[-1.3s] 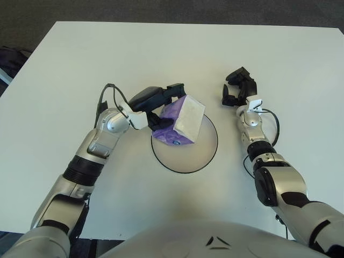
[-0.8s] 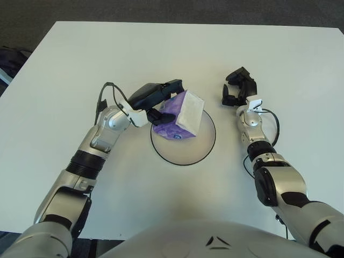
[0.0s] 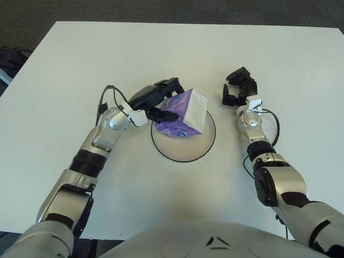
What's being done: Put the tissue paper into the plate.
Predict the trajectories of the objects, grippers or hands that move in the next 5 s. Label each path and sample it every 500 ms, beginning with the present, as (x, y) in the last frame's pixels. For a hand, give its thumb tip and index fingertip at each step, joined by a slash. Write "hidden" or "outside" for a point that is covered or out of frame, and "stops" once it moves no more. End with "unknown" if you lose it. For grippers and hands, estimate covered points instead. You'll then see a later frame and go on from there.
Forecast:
purple tissue pack: (182, 114) (183, 115) (190, 123) stops
left robot hand: (177, 117)/(184, 93) (177, 119)/(186, 93) (169, 132)/(190, 94) (162, 137)/(187, 94) (163, 132)/(185, 88) (161, 107)/(171, 60) (148, 66)/(139, 21) (131, 49)/(119, 14) (123, 52)/(112, 24) (126, 63)/(115, 42) (129, 77)/(118, 61)

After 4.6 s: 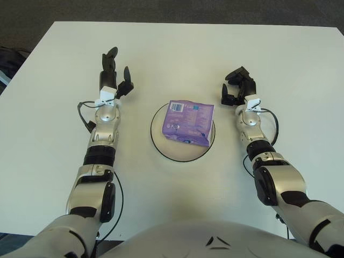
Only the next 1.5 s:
left robot hand: (127, 67)/(116, 47) (130, 80)/(119, 66) (131, 83)/(119, 66) (130, 84)/(119, 66)

